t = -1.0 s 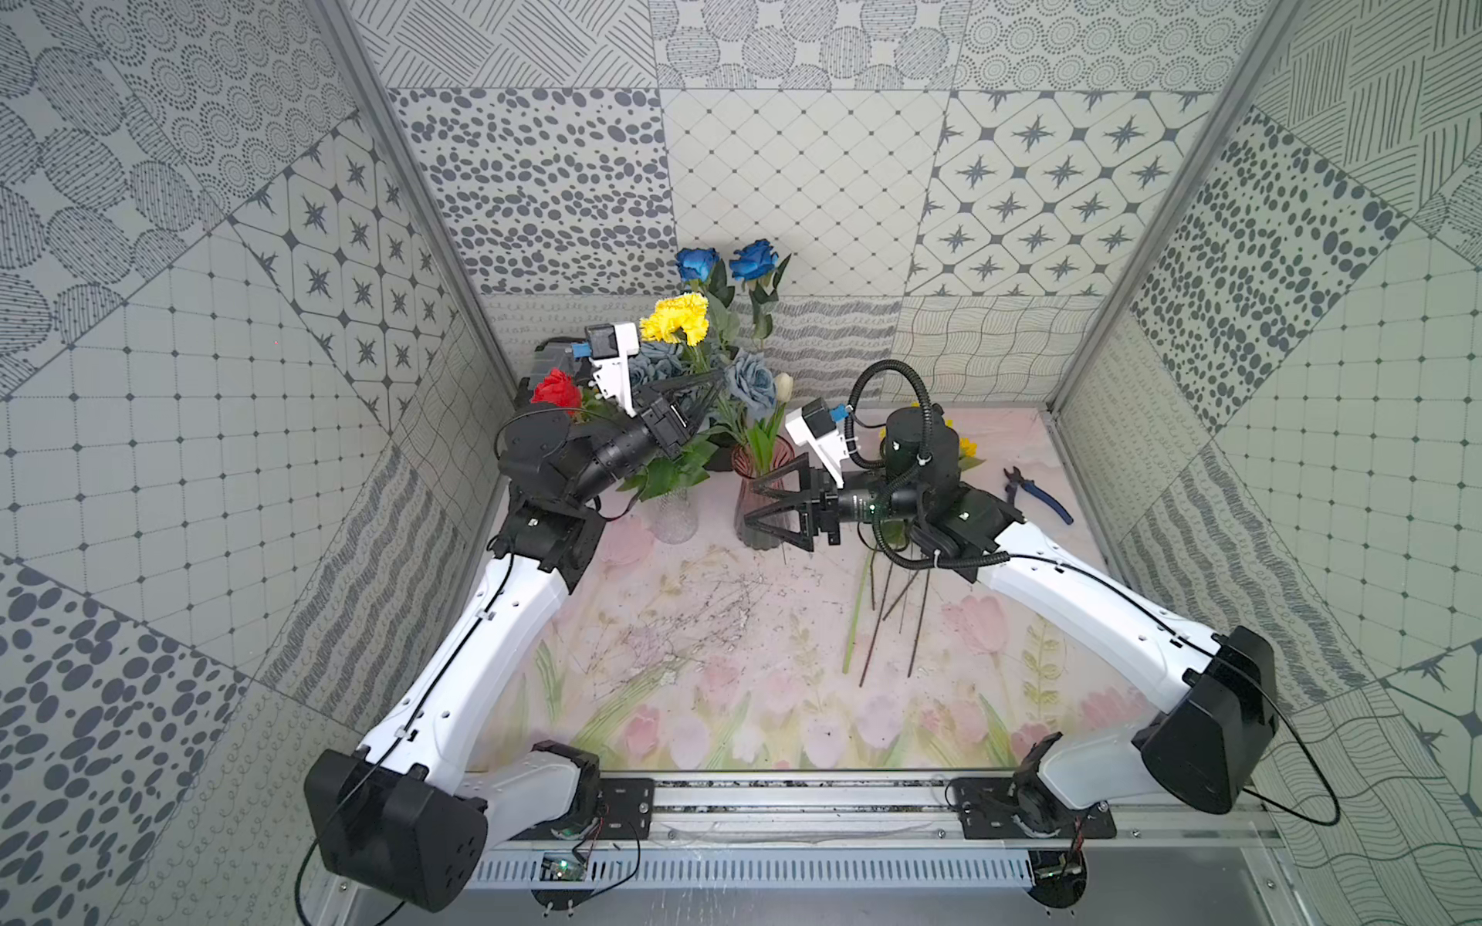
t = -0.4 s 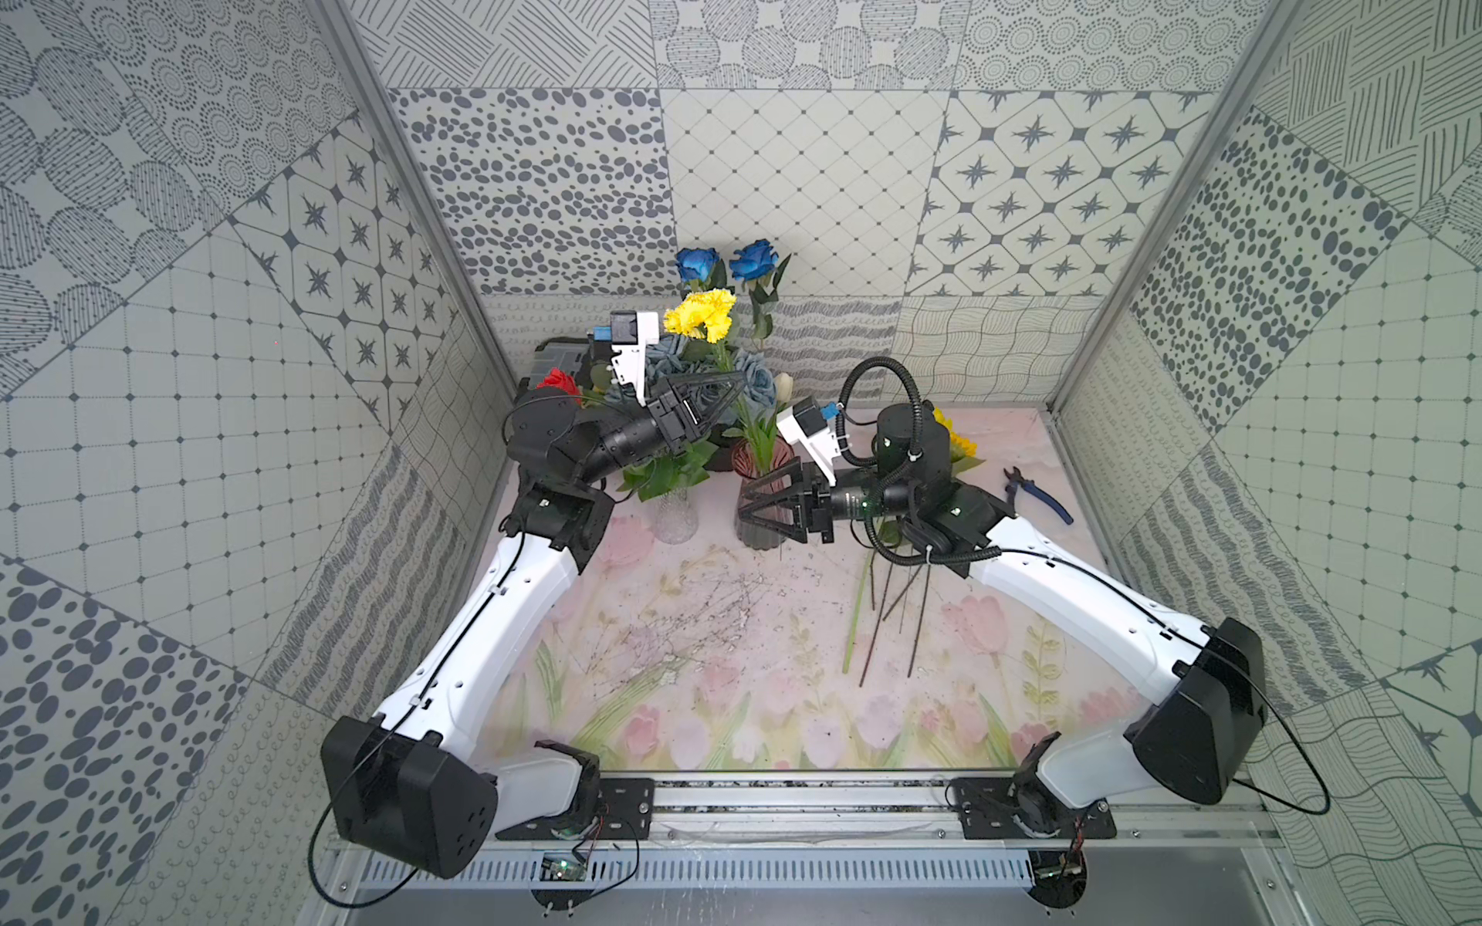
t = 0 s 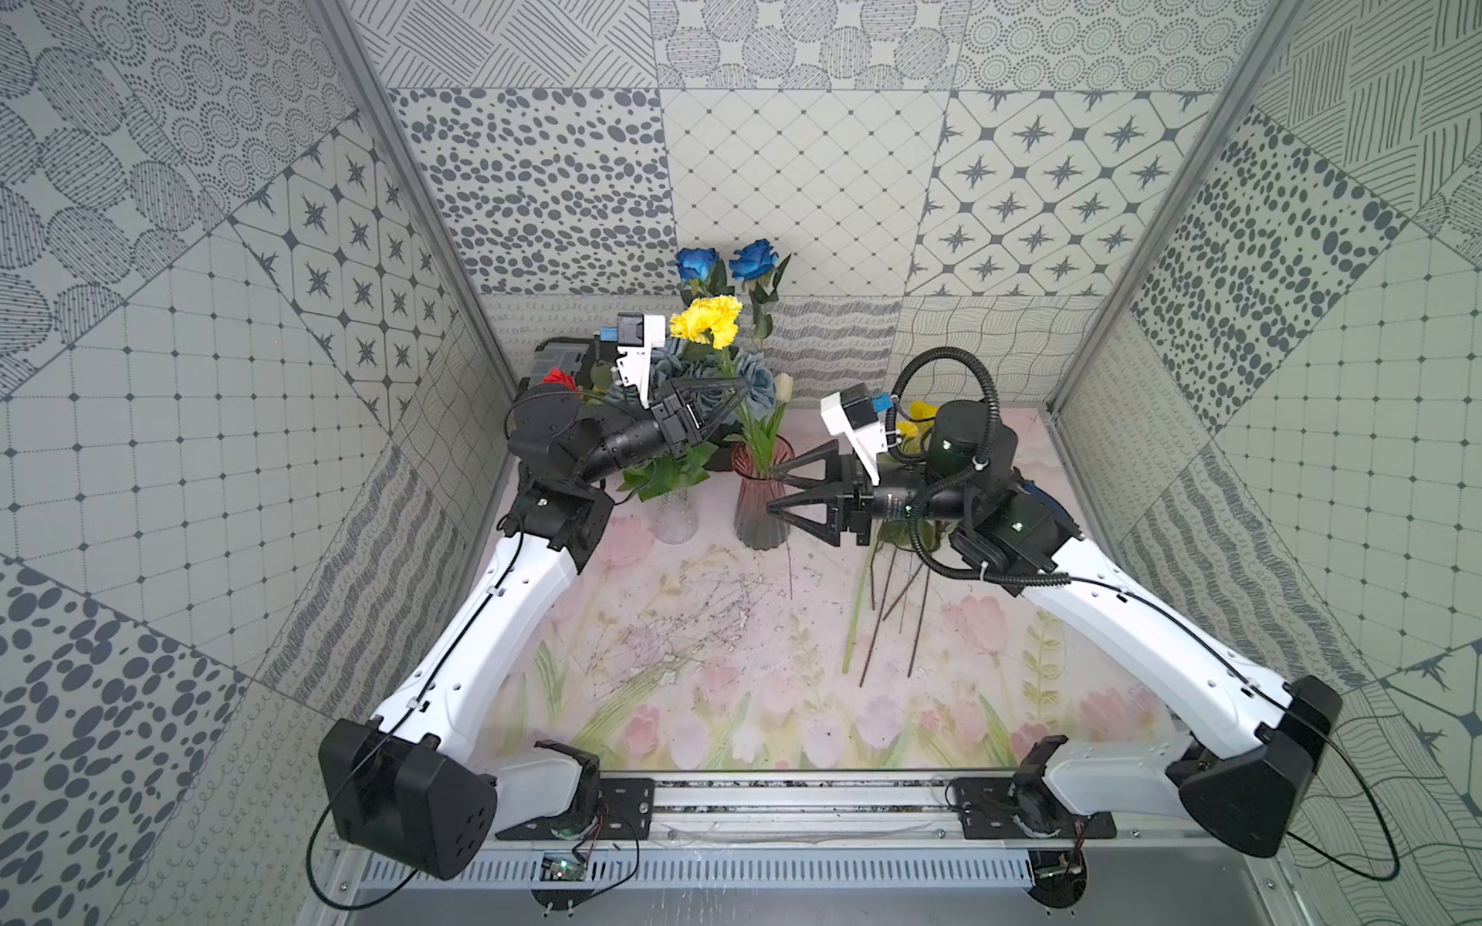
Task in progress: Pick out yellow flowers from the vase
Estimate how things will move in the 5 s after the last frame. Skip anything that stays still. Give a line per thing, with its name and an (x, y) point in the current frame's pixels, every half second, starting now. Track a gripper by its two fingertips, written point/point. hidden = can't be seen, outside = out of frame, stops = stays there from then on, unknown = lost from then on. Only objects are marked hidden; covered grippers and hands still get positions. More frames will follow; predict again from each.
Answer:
yellow flower with stem: (739, 410) (752, 416) (762, 421) (807, 406) (857, 401) (901, 429) (900, 457) (899, 485) (892, 488) (875, 507) (875, 507)
robot's left gripper: (747, 383)/(748, 384) (759, 392)/(760, 393) (771, 395)/(772, 397) (760, 394)/(777, 410) (686, 395)/(725, 415) (532, 432)/(590, 422) (491, 473)/(548, 450) (492, 500)/(545, 472) (499, 515)/(547, 483) (499, 519)/(545, 485) (501, 535)/(542, 496)
robot's right gripper: (767, 508)/(770, 476) (747, 497)/(755, 474) (745, 484)/(746, 483) (751, 476)/(752, 475) (831, 438)/(832, 437) (882, 464)/(883, 464) (890, 501)/(892, 502) (891, 514)/(892, 514) (885, 516)/(902, 523) (887, 507)/(905, 515) (886, 484)/(917, 499)

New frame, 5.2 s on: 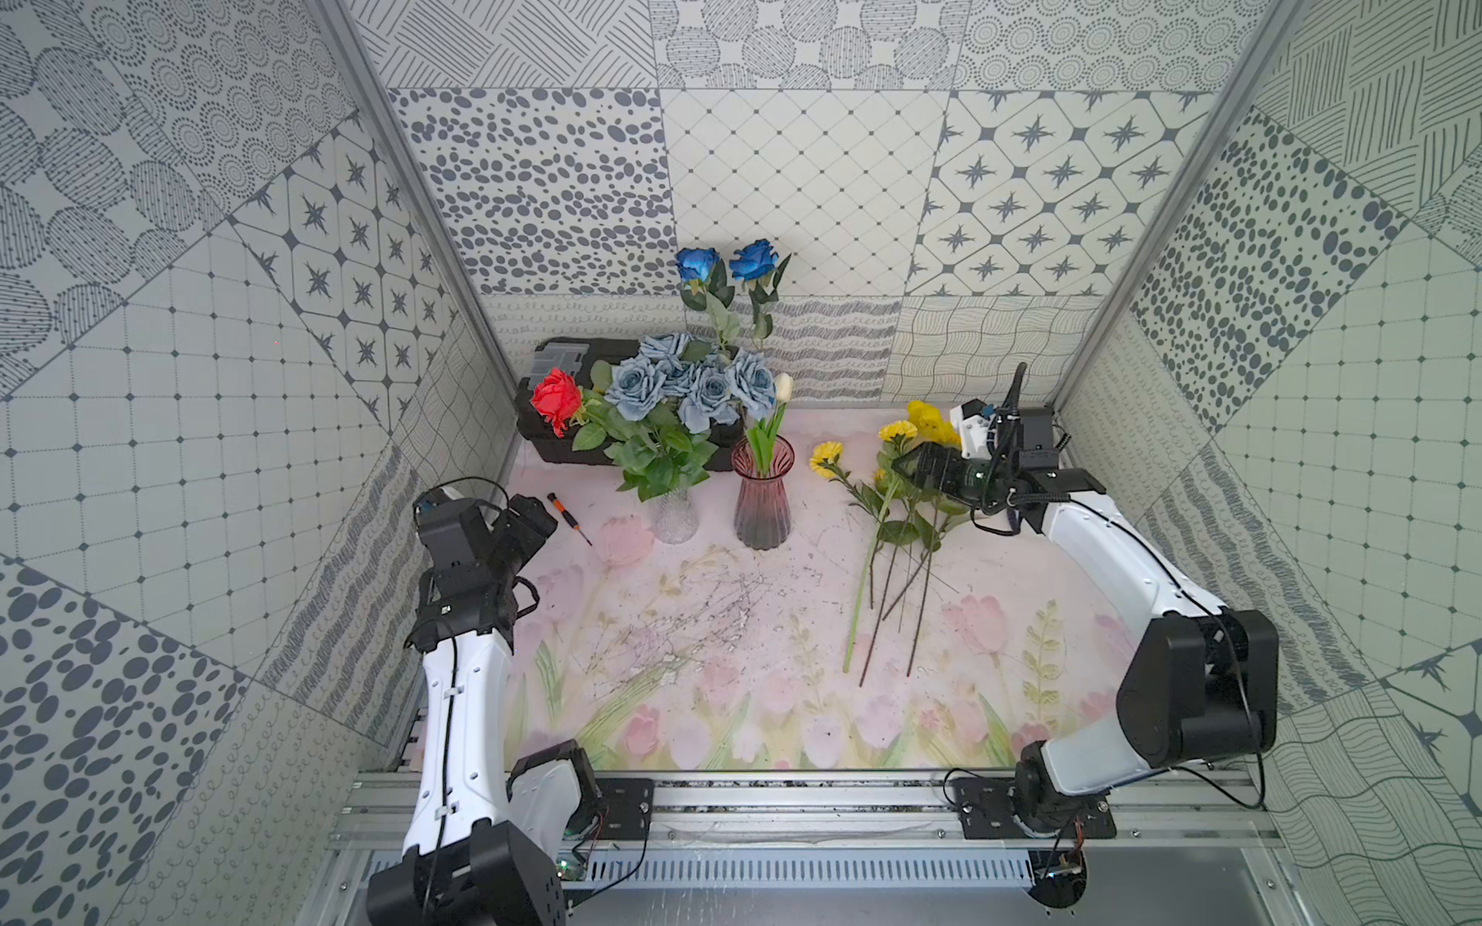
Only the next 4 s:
robot's left gripper: (499, 545)/(537, 503) (519, 559)/(558, 522) (539, 542)/(583, 519) (550, 529)/(601, 515) (545, 499)/(602, 491) (573, 537)/(627, 531) (587, 542)/(640, 540) stops
robot's right gripper: (895, 464)/(933, 480) (960, 456)/(1006, 479) (960, 485)/(1013, 498) (958, 493)/(1011, 505) (963, 487)/(1016, 498) (961, 502)/(1017, 511) (942, 531)/(996, 532) stops

